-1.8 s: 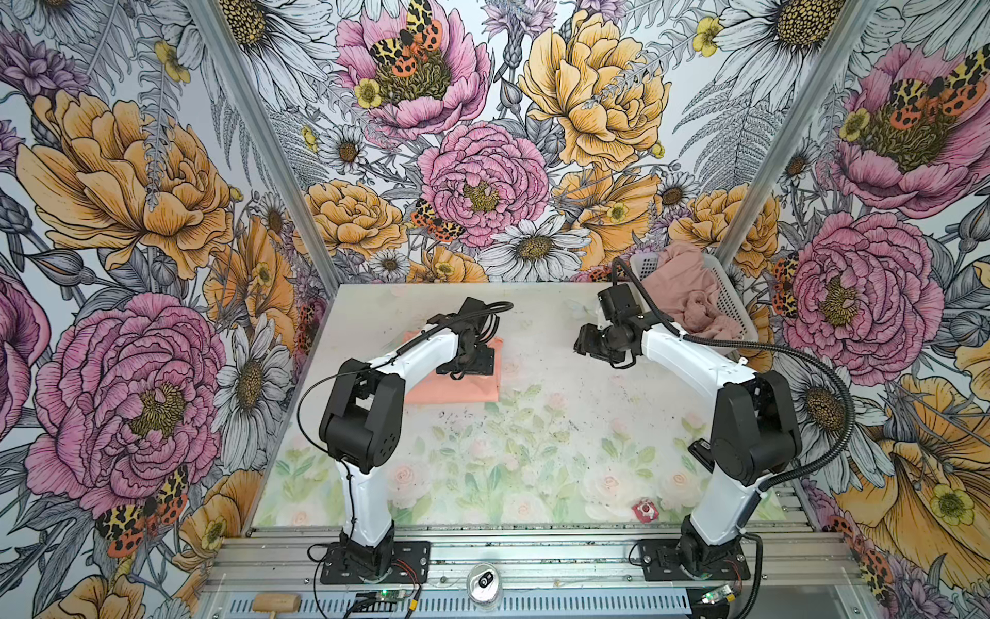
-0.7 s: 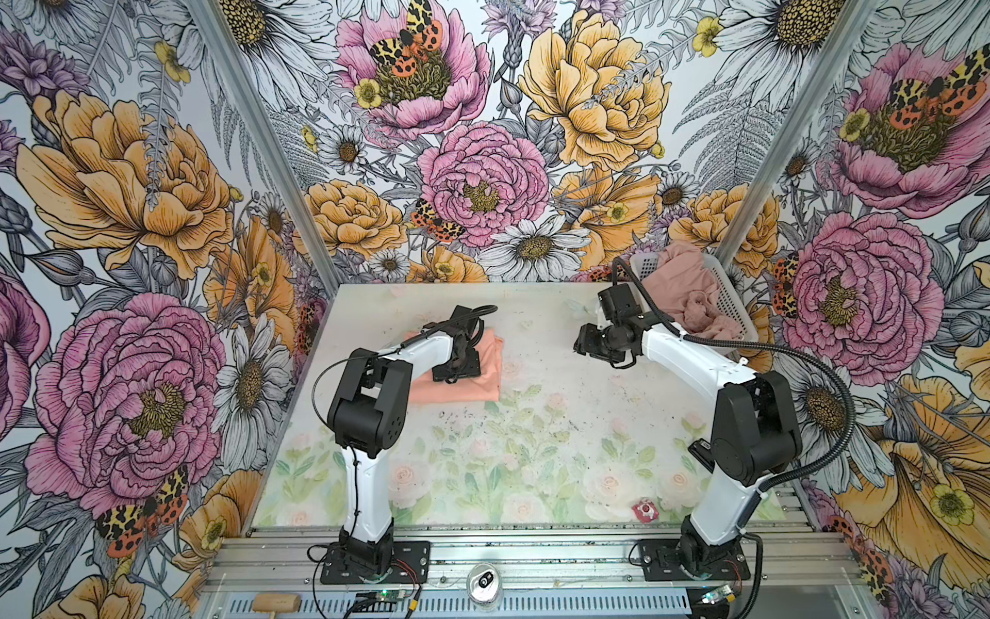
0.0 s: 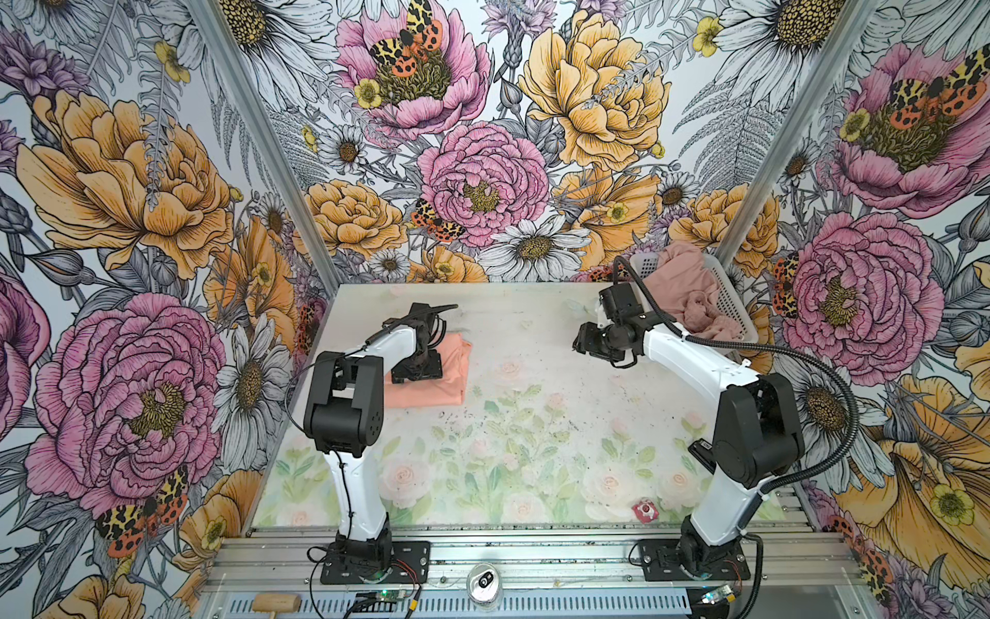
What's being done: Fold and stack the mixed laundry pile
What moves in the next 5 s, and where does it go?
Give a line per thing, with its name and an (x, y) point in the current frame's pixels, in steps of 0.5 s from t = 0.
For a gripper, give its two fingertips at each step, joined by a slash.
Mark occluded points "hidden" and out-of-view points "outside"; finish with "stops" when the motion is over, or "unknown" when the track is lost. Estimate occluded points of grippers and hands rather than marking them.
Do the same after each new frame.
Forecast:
folded salmon garment: (416, 371) (398, 392) (382, 410) (374, 419) stops
dusty pink drawstring shorts: (688, 294) (688, 294) (688, 294) (688, 294) (688, 294) (688, 294) (688, 294) (689, 277) (644, 288) (568, 361) (557, 399)
left gripper: (411, 378)/(438, 374) (391, 400)/(417, 395) (376, 420)/(403, 413) (377, 425)/(403, 415) (412, 387)/(428, 391) (474, 353)/(478, 376) (501, 354)/(504, 377) (495, 349)/(500, 373) (477, 342)/(484, 367) (467, 341)/(476, 367) (487, 347)/(494, 372)
right gripper: (582, 330)/(574, 348) (580, 330)/(572, 348) (577, 330)/(569, 349) (577, 327)/(568, 346) (616, 294)/(606, 312) (671, 271)/(662, 288) (683, 293)/(676, 307) (690, 260)/(684, 271) (654, 252)/(649, 262) (597, 323)/(592, 335) (608, 364)/(602, 382)

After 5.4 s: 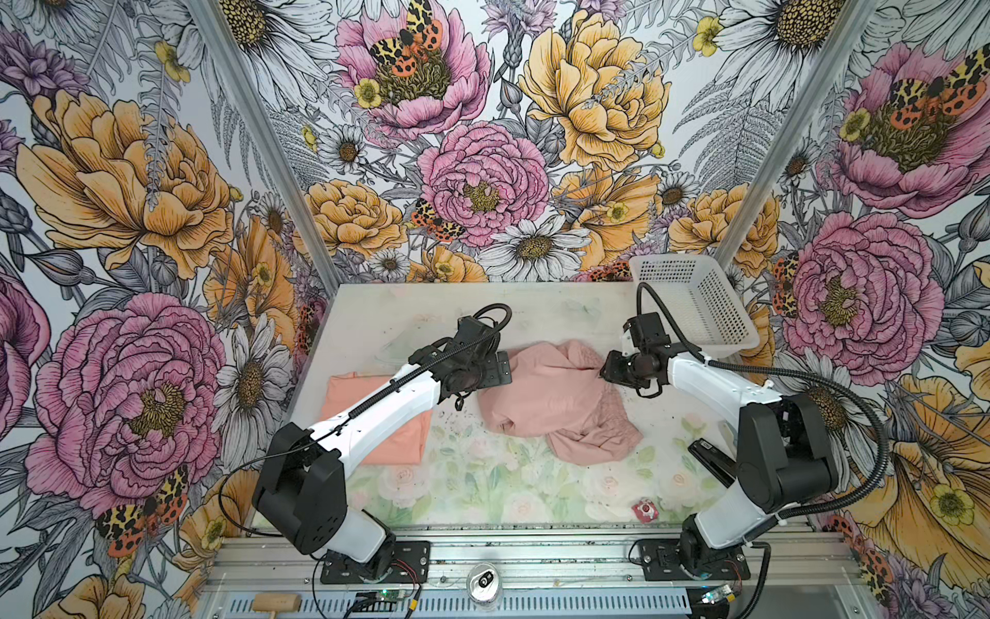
dusty pink drawstring shorts: (557, 399) (579, 377) (614, 328) (555, 382) (534, 398) (534, 398) (534, 399) (536, 399) (530, 391) (533, 365) (555, 315)
left gripper: (506, 356)/(509, 381) (504, 356)/(509, 381) (497, 350)/(503, 376) (459, 350)/(469, 376) (484, 353)/(490, 381) (520, 371)/(522, 394) (542, 386)/(542, 405) (526, 384)/(525, 398) (503, 368)/(501, 376) (485, 331)/(484, 339) (482, 272)/(480, 280)
right gripper: (608, 364)/(602, 373) (628, 313)/(626, 321) (662, 238)/(662, 246) (513, 320)/(511, 327) (563, 306)/(560, 317) (596, 321)/(593, 331) (617, 335)/(614, 344) (613, 354)/(609, 364) (601, 382)/(596, 390) (610, 343)/(607, 349) (661, 256)/(661, 263)

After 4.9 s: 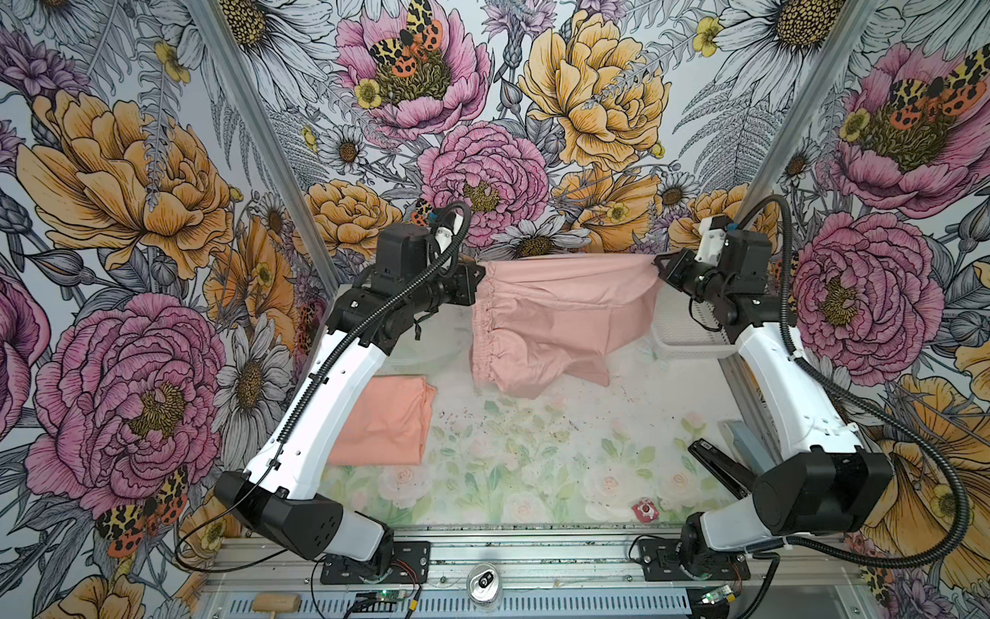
dusty pink drawstring shorts: (554, 317) (568, 308) (583, 300) (558, 270) (553, 314) (546, 372) stops
left gripper: (484, 271)/(483, 279) (472, 274)/(469, 282) (470, 243)/(467, 251) (477, 216)/(474, 224) (470, 307)/(467, 314) (481, 388)/(478, 397) (460, 387)/(456, 408) (472, 415)/(470, 426) (476, 426)/(472, 434) stops
right gripper: (656, 258)/(656, 265) (683, 238)/(683, 246) (678, 203)/(678, 211) (661, 208)/(661, 215) (642, 314)/(642, 320) (617, 420)/(618, 426) (618, 383)/(613, 393) (630, 418)/(624, 430) (645, 418)/(640, 429) (663, 418)/(657, 429) (671, 419)/(664, 431)

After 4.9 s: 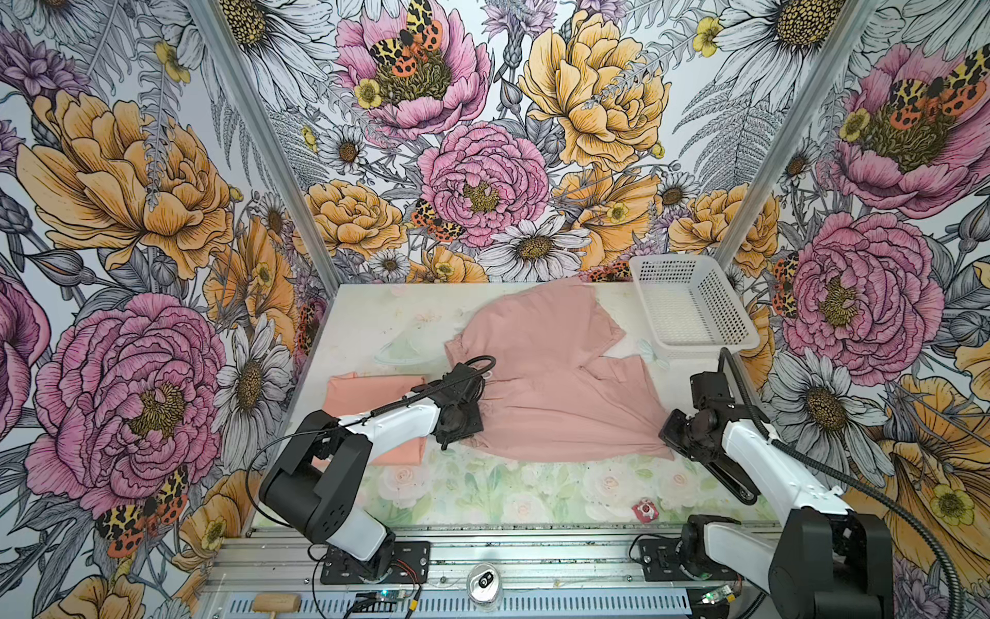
dusty pink drawstring shorts: (551, 378) (548, 378) (544, 379) (543, 381) (543, 381) (543, 381) (543, 381) (543, 382) (542, 384) (543, 390) (550, 401)
left gripper: (480, 424)/(473, 432) (469, 429)/(463, 436) (462, 430)/(456, 438) (460, 432)/(454, 439) (459, 433)/(453, 441) (462, 435)/(456, 442) (463, 435)/(456, 443) (463, 435)/(456, 443) (463, 436)/(457, 444) (465, 439)/(459, 446) (467, 423)/(463, 436)
right gripper: (667, 426)/(661, 436) (687, 395)/(676, 412) (663, 432)/(652, 447) (655, 435)/(647, 447) (672, 443)/(661, 459) (634, 399)/(625, 417) (626, 404)/(619, 422) (626, 421)/(622, 438) (624, 398)/(619, 414) (627, 390)/(622, 405) (633, 381)/(628, 397)

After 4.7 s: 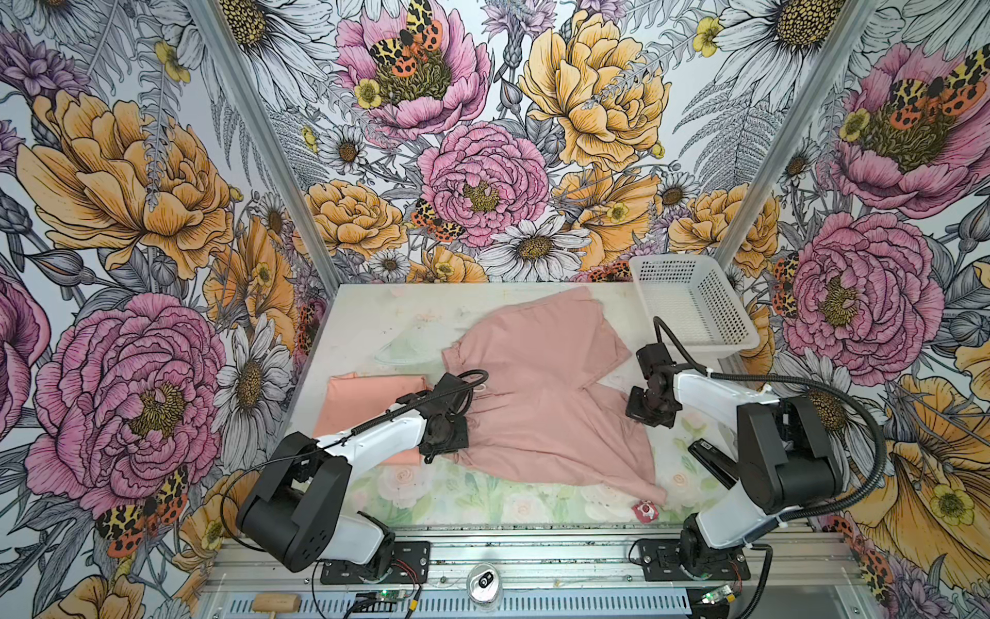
dusty pink drawstring shorts: (544, 395) (553, 406) (558, 413) (558, 413) (550, 411) (541, 409) (541, 409) (541, 410) (541, 410) (541, 410) (547, 403)
small pink and red toy: (647, 511) (650, 523) stops
left gripper: (466, 441)/(459, 449) (467, 411)/(466, 427) (472, 378)/(473, 397) (479, 356)/(474, 368) (472, 355)/(462, 363) (460, 355)/(451, 362) (459, 355)/(450, 363) (458, 356)/(449, 363) (465, 365)/(457, 373) (481, 385)/(473, 394) (489, 392)/(482, 400)
right gripper: (633, 399)/(628, 415) (634, 370)/(628, 386) (632, 347)/(626, 365) (630, 342)/(623, 360) (629, 340)/(623, 357) (629, 340)/(623, 356) (630, 341)/(624, 357) (632, 343)/(626, 359) (629, 356)/(624, 374) (620, 383)/(615, 402) (617, 386)/(613, 403)

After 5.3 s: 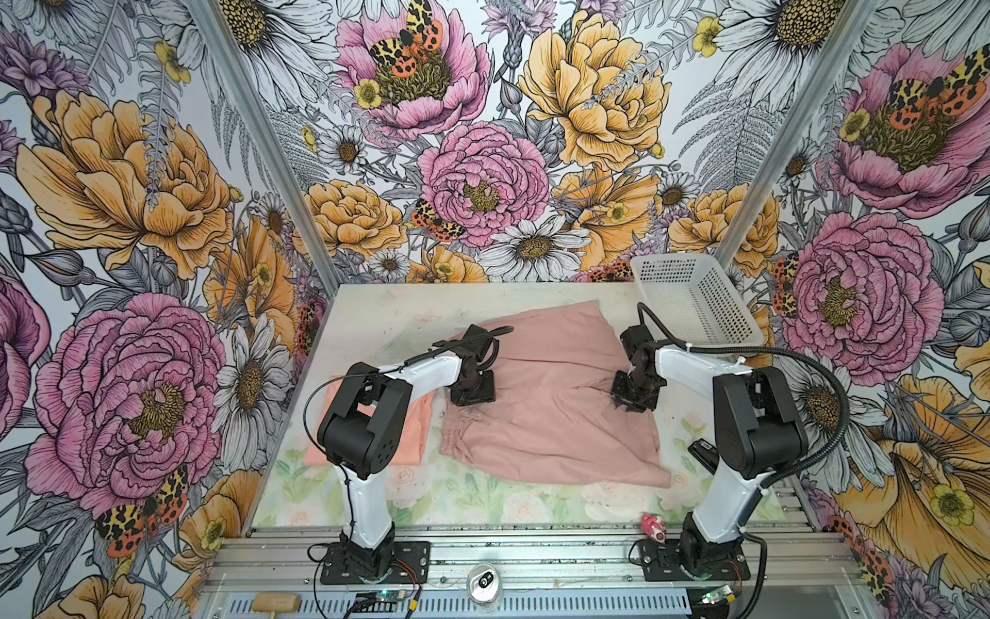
dusty pink drawstring shorts: (551, 398) (554, 378) (551, 376) (551, 376) (551, 376) (550, 376) (548, 376) stops
left gripper: (492, 393)/(484, 401) (490, 382)/(483, 392) (466, 416)/(466, 435) (463, 415)/(464, 434) (464, 420)/(465, 437) (470, 425)/(467, 433) (461, 417)/(457, 424) (454, 413)/(449, 420) (448, 409)/(443, 417) stops
right gripper: (617, 384)/(614, 398) (620, 356)/(617, 371) (647, 387)/(636, 410) (655, 387)/(643, 411) (659, 392)/(646, 416) (660, 407)/(648, 429) (656, 430)/(647, 445) (656, 434)/(649, 445) (657, 413)/(650, 424) (659, 386)/(647, 404) (643, 417)/(635, 430)

